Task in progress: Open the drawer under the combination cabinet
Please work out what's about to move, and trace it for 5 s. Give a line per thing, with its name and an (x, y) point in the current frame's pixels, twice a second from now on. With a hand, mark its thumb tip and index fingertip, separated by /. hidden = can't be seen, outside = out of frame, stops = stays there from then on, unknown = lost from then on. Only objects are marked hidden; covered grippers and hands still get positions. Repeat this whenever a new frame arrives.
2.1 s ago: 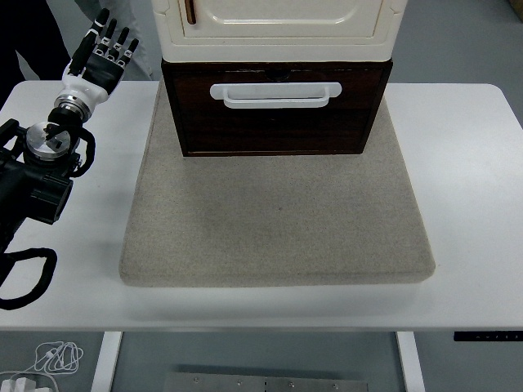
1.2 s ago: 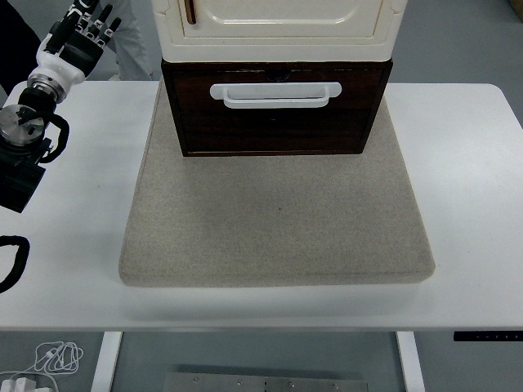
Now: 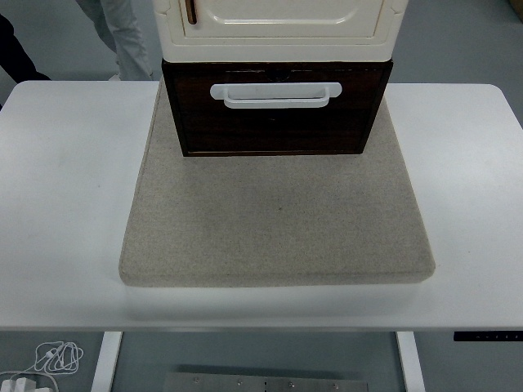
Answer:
black and white robot hand: outside outside outside (222, 115)/(291, 44) (226, 127)/(287, 75) (238, 117)/(285, 76) (271, 130)/(310, 77) (277, 131)/(311, 77) (266, 135)/(296, 83) (264, 133)/(291, 83) (269, 140)/(297, 91)

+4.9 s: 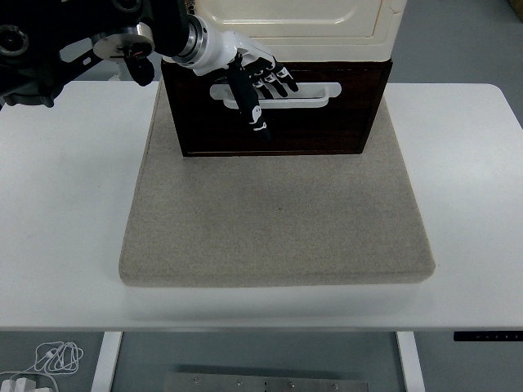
dark wooden drawer with white handle: (276, 91) (276, 92) (277, 95) (277, 97) (278, 100) (280, 102) (281, 104) (281, 107) (280, 110) (283, 113) (284, 113)
black and white robot hand: (269, 139)/(296, 90) (270, 146)/(299, 96) (268, 153)/(297, 105) (265, 158)/(299, 110) (269, 163)/(307, 114) (272, 169)/(312, 119) (273, 173)/(314, 123) (271, 179)/(315, 131) (265, 186)/(313, 139) (266, 191)/(317, 146) (267, 194)/(320, 148)

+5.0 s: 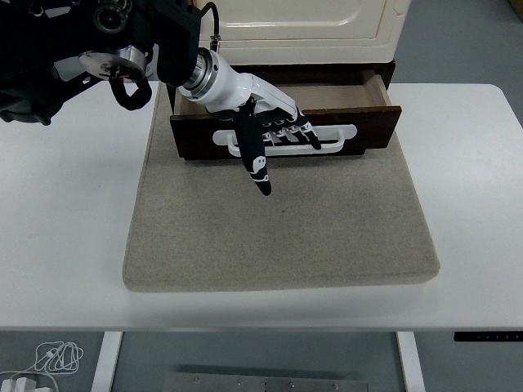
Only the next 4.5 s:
black and white robot hand: (267, 194)/(320, 149) (269, 187)/(322, 141) (269, 179)/(322, 131) (293, 150)/(352, 94) outside outside outside outside (41, 0)/(58, 0) (64, 0)/(82, 0)

